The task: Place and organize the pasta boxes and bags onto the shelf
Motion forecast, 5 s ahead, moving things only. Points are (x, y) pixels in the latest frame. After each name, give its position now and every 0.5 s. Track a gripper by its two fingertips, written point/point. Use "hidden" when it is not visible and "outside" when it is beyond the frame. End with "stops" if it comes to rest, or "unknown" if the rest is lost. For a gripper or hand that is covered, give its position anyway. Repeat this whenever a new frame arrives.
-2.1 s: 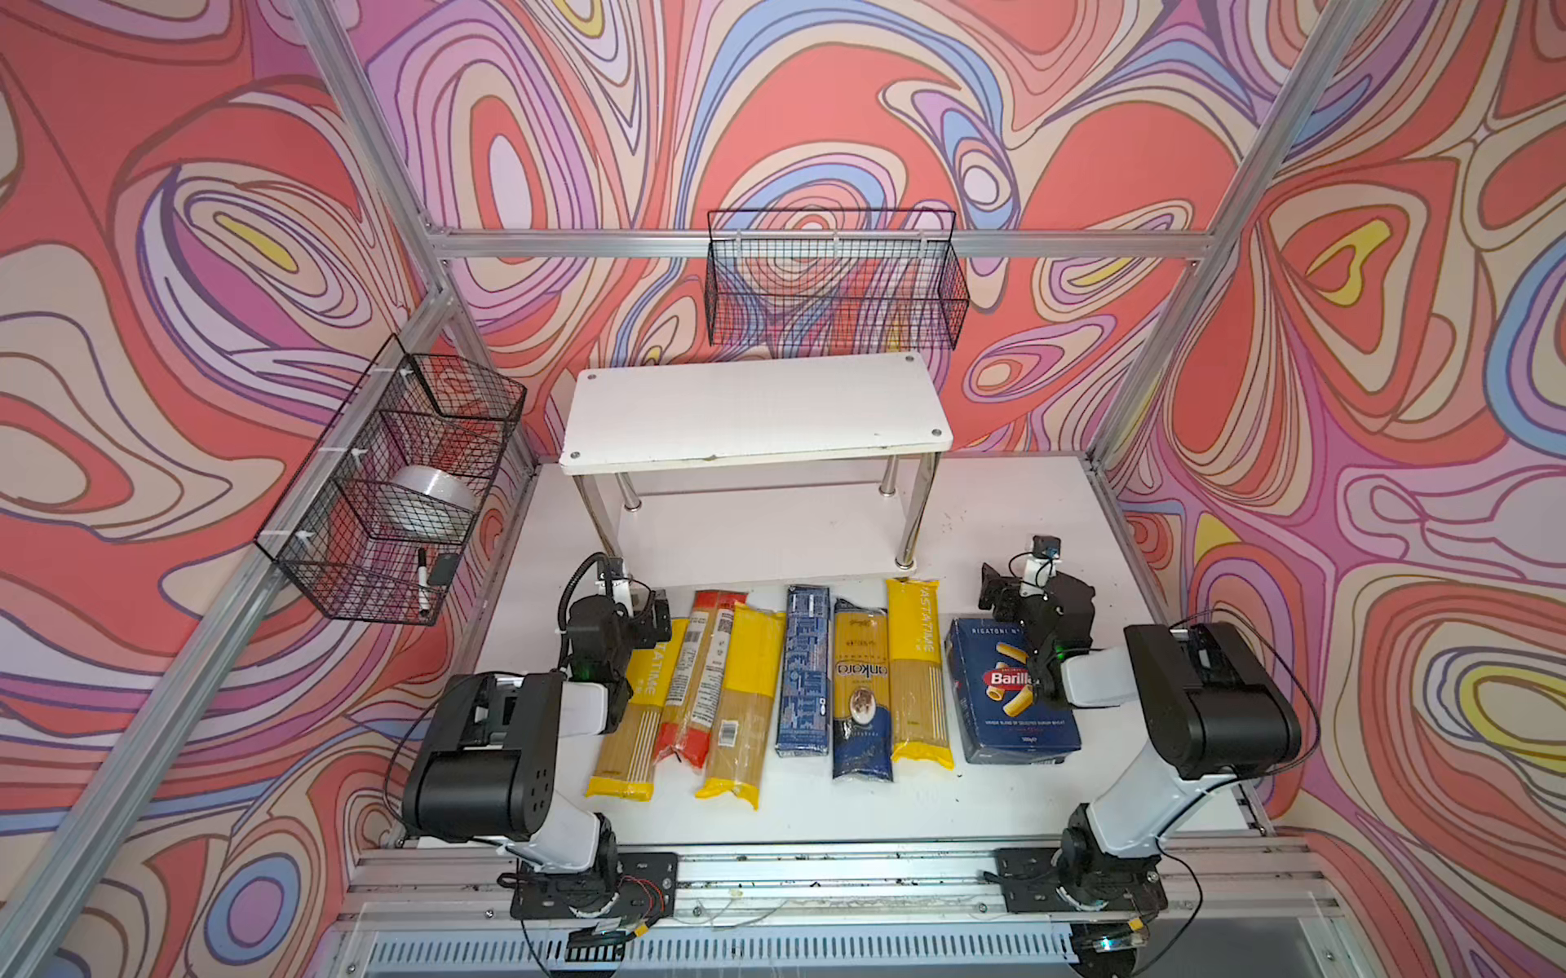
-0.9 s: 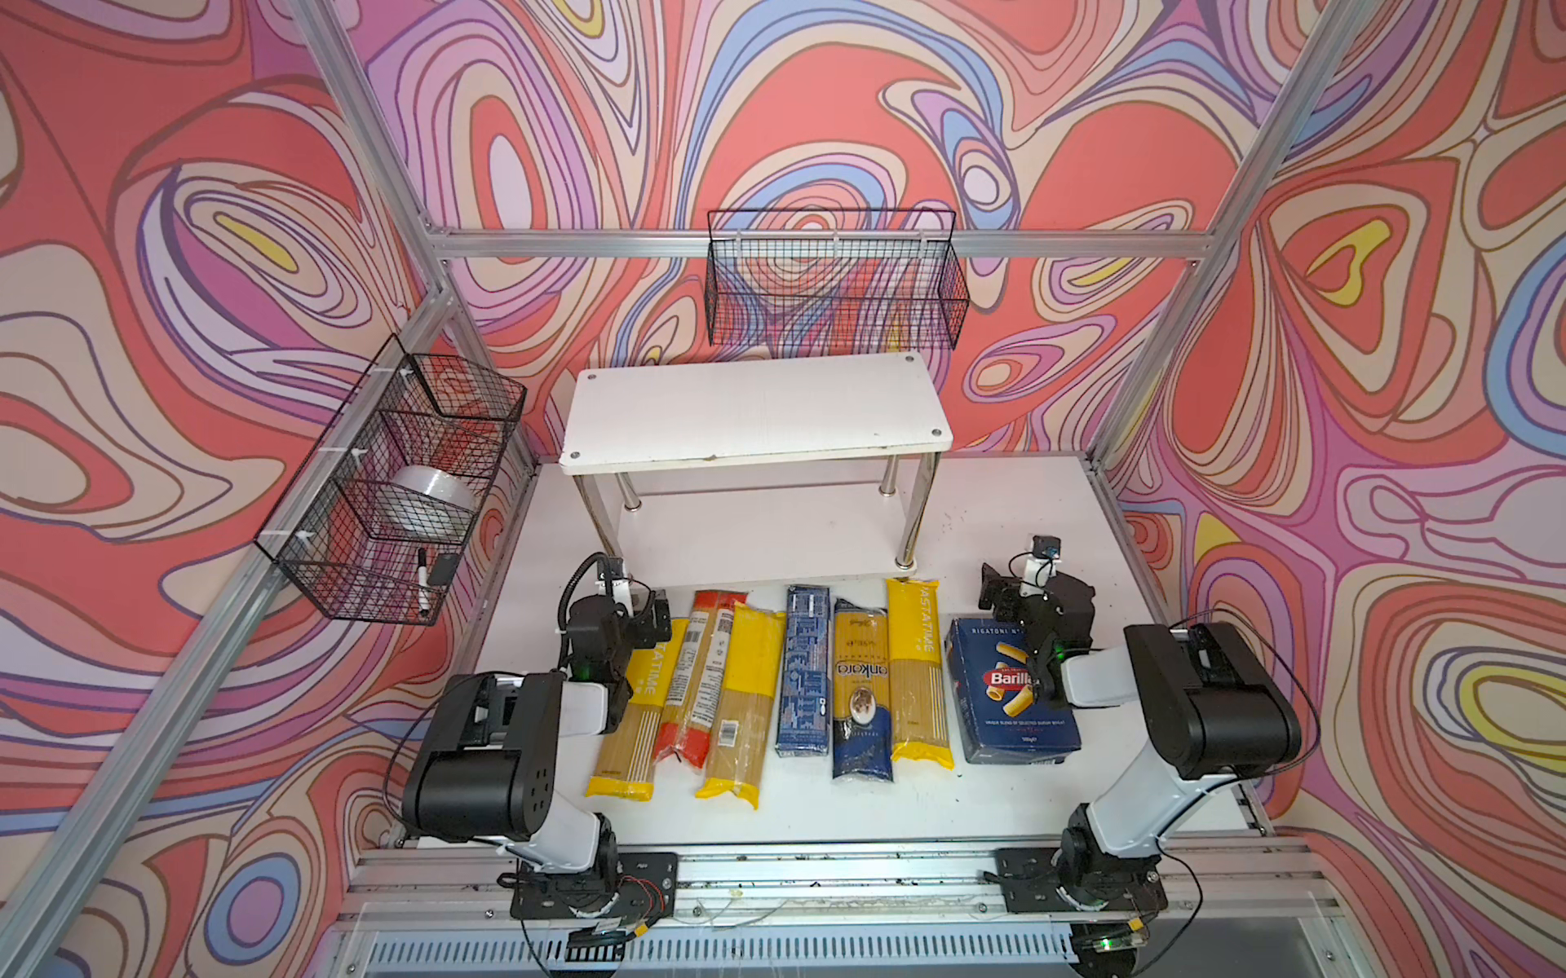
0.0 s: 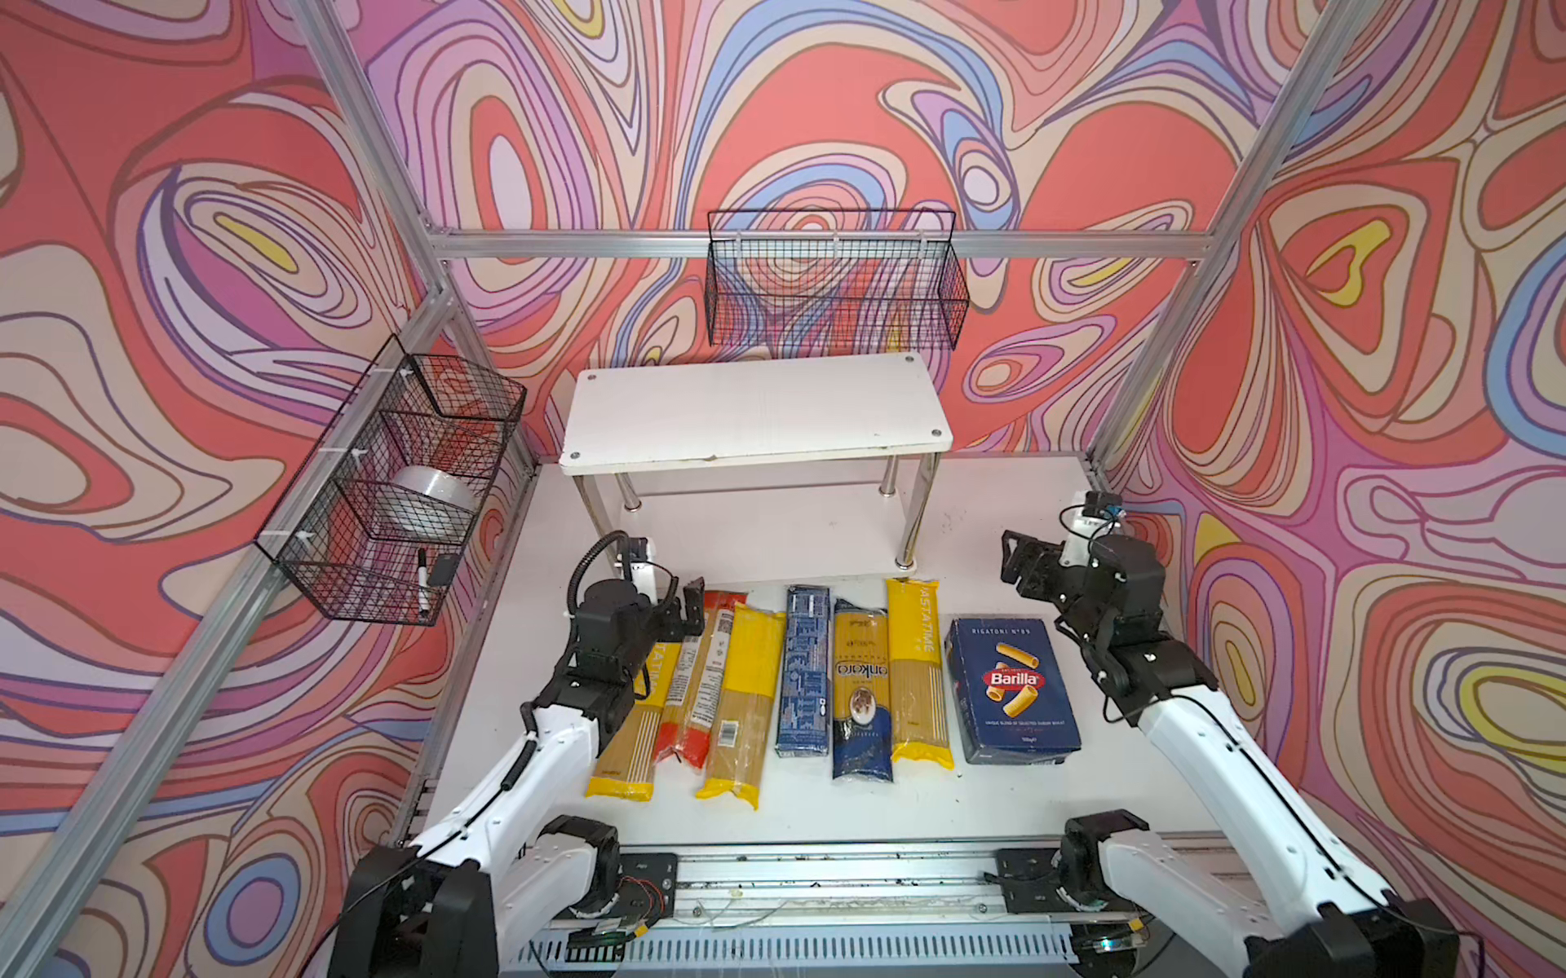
robot's left gripper: (635, 577)/(697, 579) (646, 601)/(708, 604) (652, 616)/(712, 624) stops
robot's right gripper: (1006, 533)/(1060, 543) (942, 631)/(995, 632) (896, 668)/(950, 661) (900, 694)/(954, 690) (887, 699)/(940, 697) (887, 700)/(946, 697) (888, 688)/(945, 687) (895, 695)/(952, 694) stops

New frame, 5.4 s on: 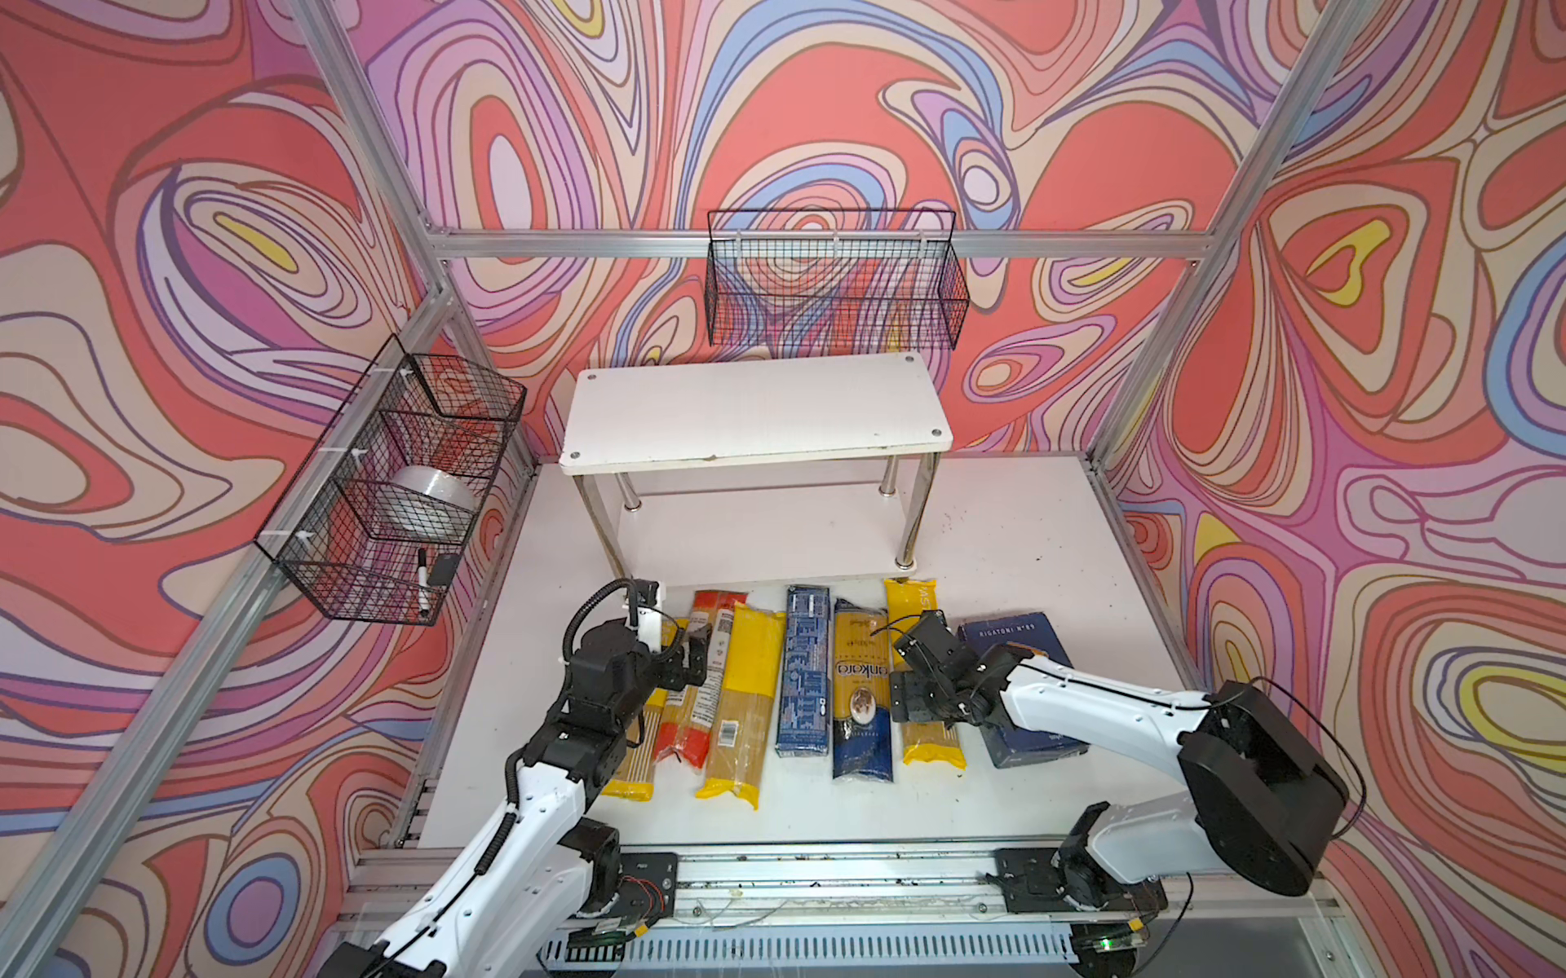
yellow spaghetti bag: (923, 672) (923, 672) (924, 672) (927, 673) (936, 677) (944, 682) (953, 670) (976, 643) (998, 600) (1000, 554) (992, 519)
robot's right gripper: (896, 699)/(953, 694) (897, 704)/(954, 701) (902, 700)/(951, 698) (916, 700)/(943, 700) (931, 706)/(946, 706) (938, 712)/(952, 713) (947, 703)/(961, 704) (974, 689)/(988, 690) (997, 633)/(1013, 633) (997, 593)/(1014, 591) (996, 566)/(1013, 563)

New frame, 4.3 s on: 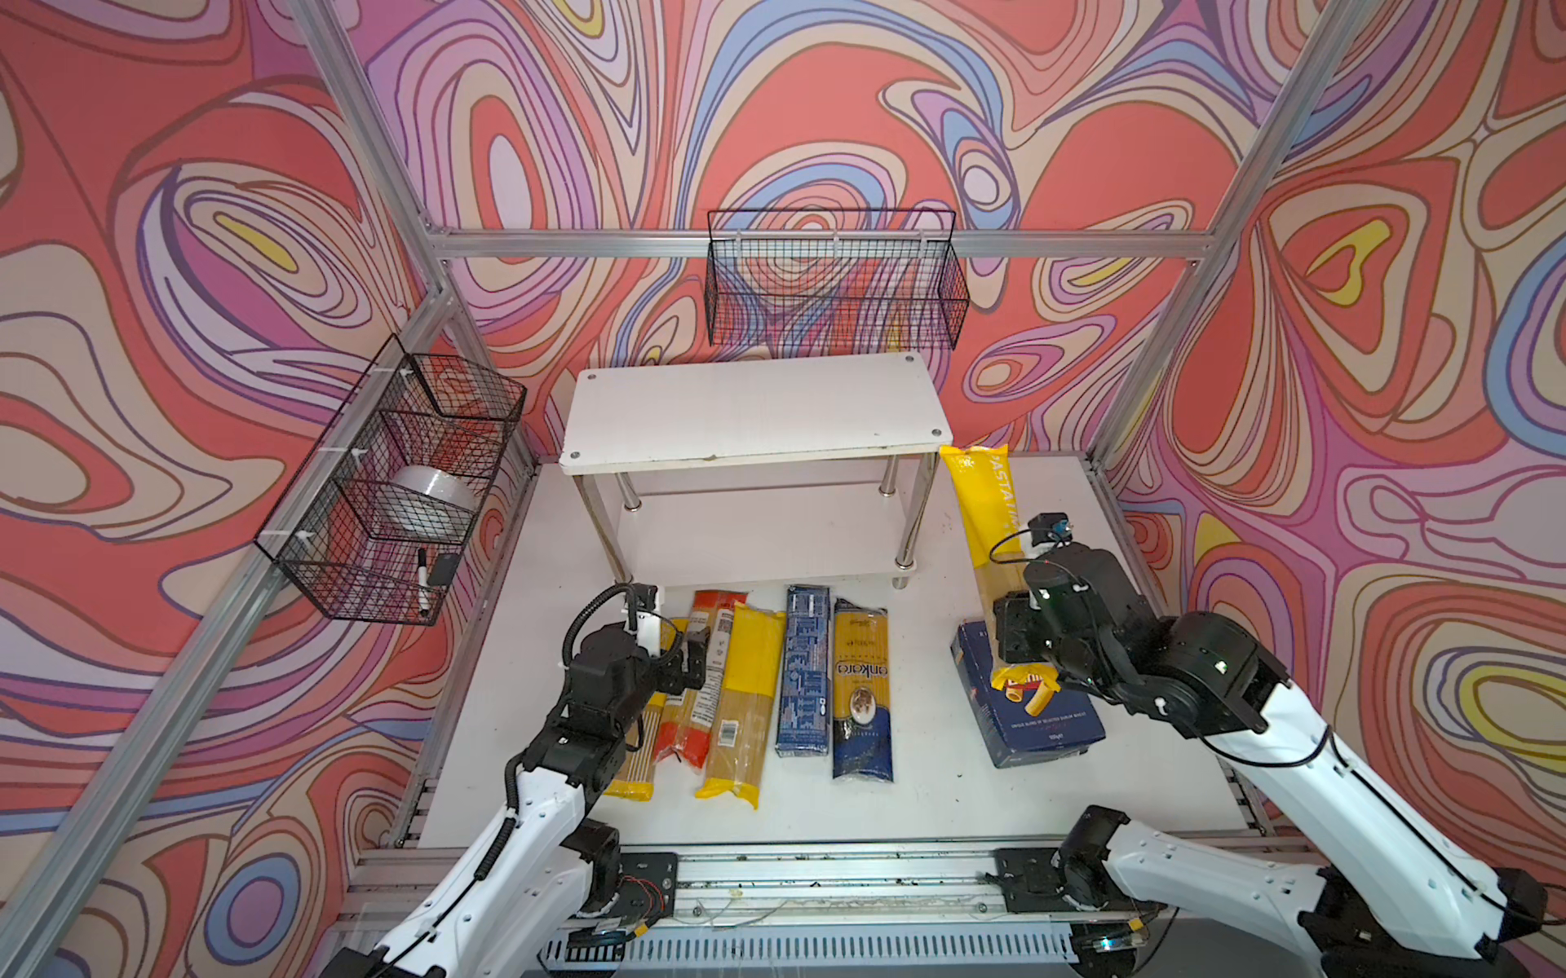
yellow spaghetti bag: (1001, 565) (999, 532) (973, 489) (954, 455) (939, 434) (921, 415) (913, 405) (909, 413) stops
robot's right gripper: (998, 604)/(1015, 603) (1001, 572)/(1018, 570) (982, 538)/(999, 535) (967, 501)/(984, 497) (934, 470)/(949, 467) (930, 448)/(945, 446) (916, 441)/(930, 439) (909, 438)/(933, 435) (895, 422)/(935, 420) (932, 426)/(988, 422) (958, 486)/(1002, 487)

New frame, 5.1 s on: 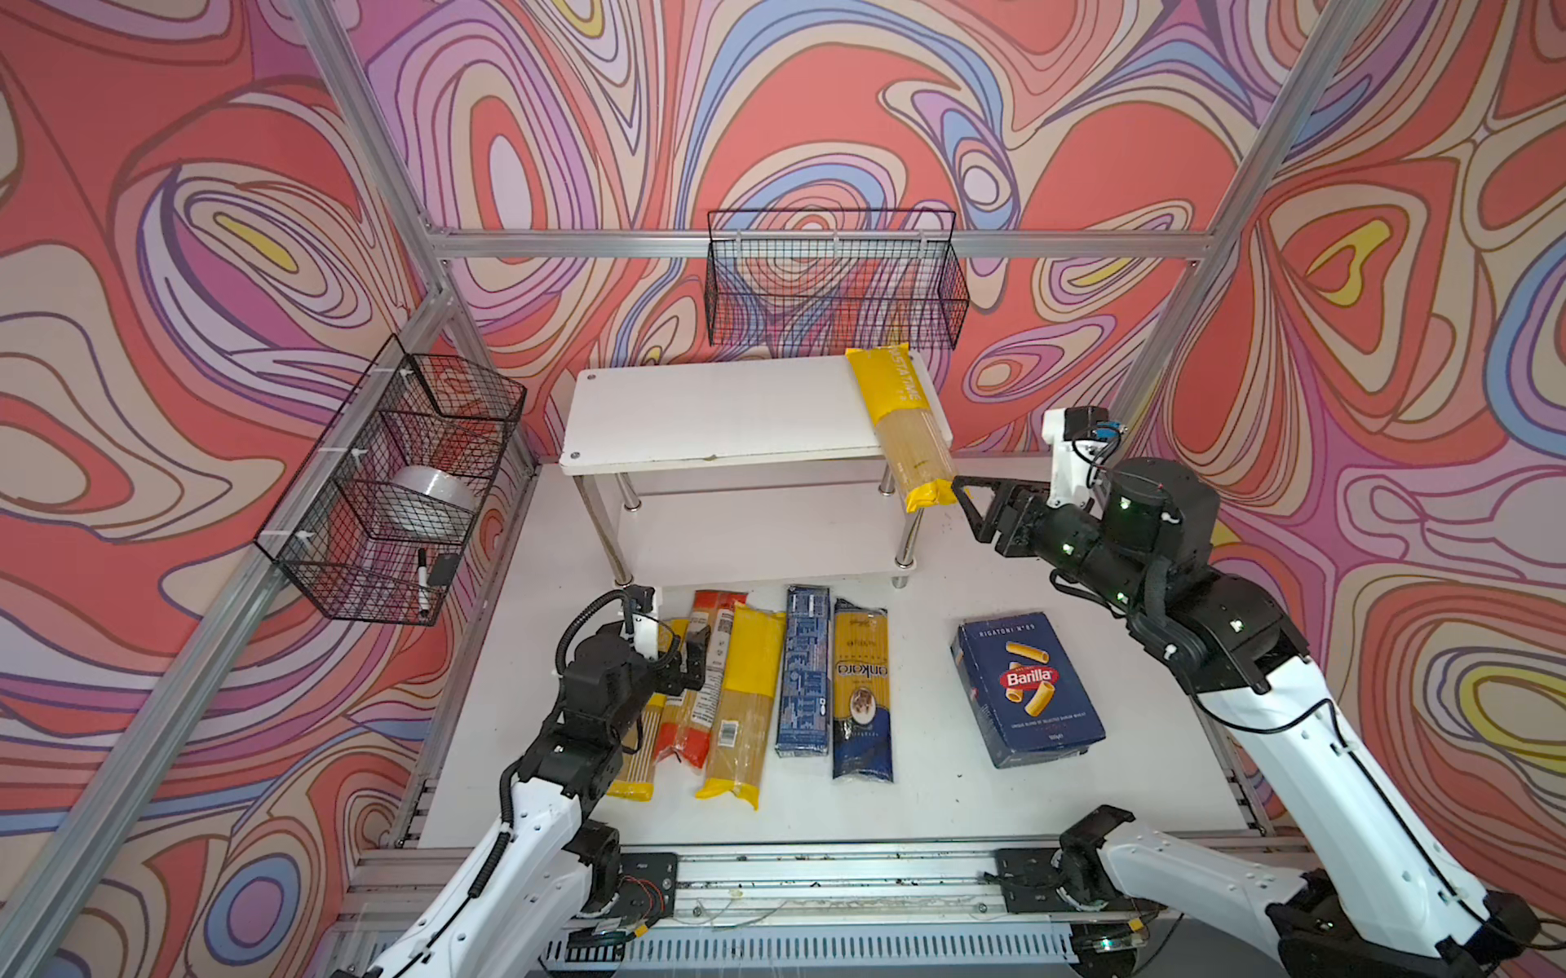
robot's right gripper: (955, 481)/(996, 482) (955, 516)/(981, 517) (952, 510)/(961, 510) (928, 504)/(936, 504) (904, 502)/(913, 503) (905, 496)/(923, 497) (921, 501)/(945, 501) (912, 539)/(944, 533) (907, 585)/(934, 569) (890, 613)/(921, 603) (883, 683)/(927, 676)

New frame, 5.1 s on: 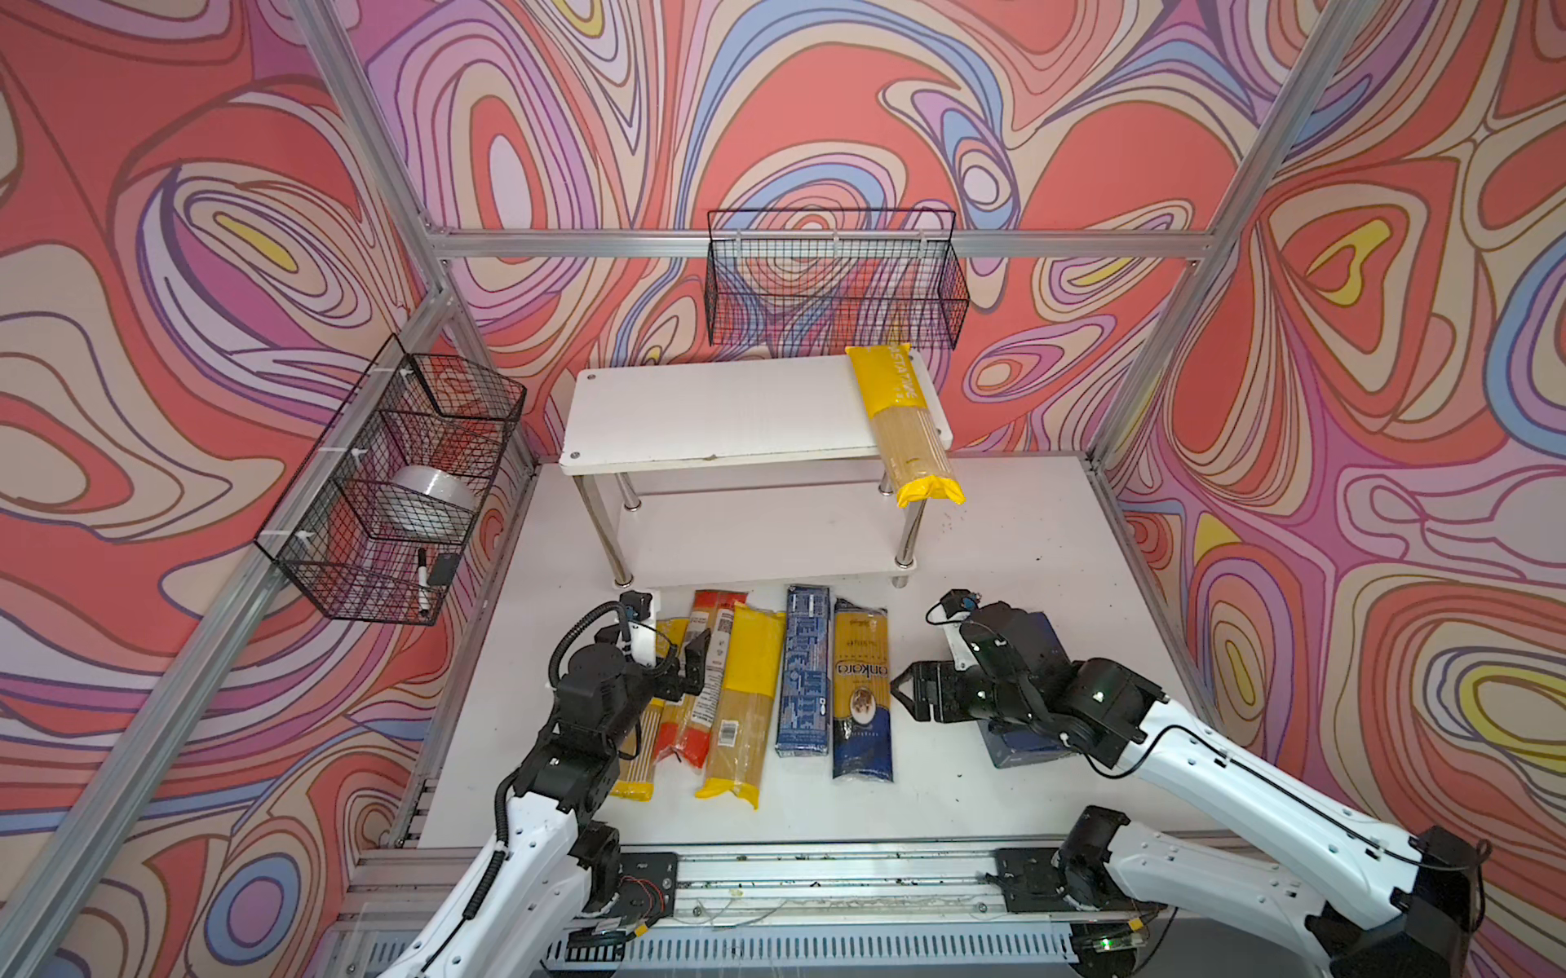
robot's right gripper: (892, 686)/(939, 681) (896, 671)/(949, 671) (861, 683)/(917, 676) (851, 691)/(907, 680) (842, 704)/(896, 691) (840, 704)/(895, 691) (872, 710)/(930, 699) (867, 703)/(925, 692) (860, 706)/(917, 694) (848, 711)/(903, 700) (843, 705)/(899, 695)

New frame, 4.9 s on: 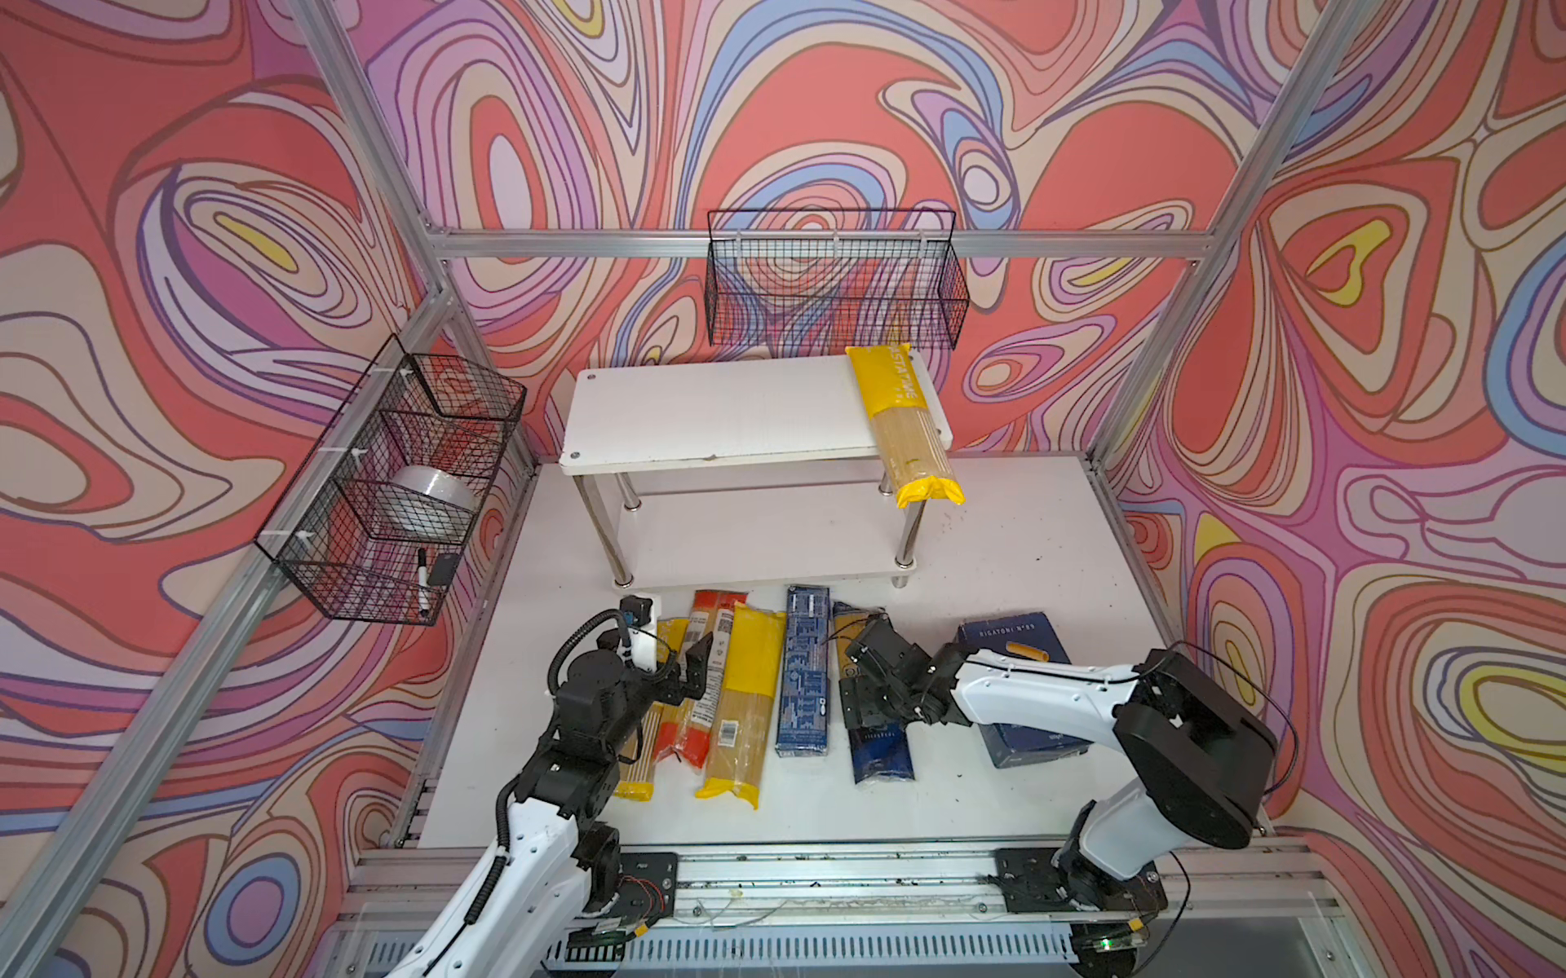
blue and gold spaghetti bag: (871, 694) (871, 694) (871, 694) (873, 690) (883, 693) (891, 696) (882, 690) (858, 660) (840, 631) (842, 605) (844, 579)
robot's right gripper: (844, 706)/(900, 697) (849, 707)/(904, 699) (852, 707)/(895, 700) (861, 705)/(889, 701) (873, 704)/(889, 702) (889, 704)/(904, 703) (876, 698)/(889, 696) (845, 672)/(857, 668) (843, 647)/(855, 642) (844, 633)/(856, 627) (847, 595)/(861, 590)

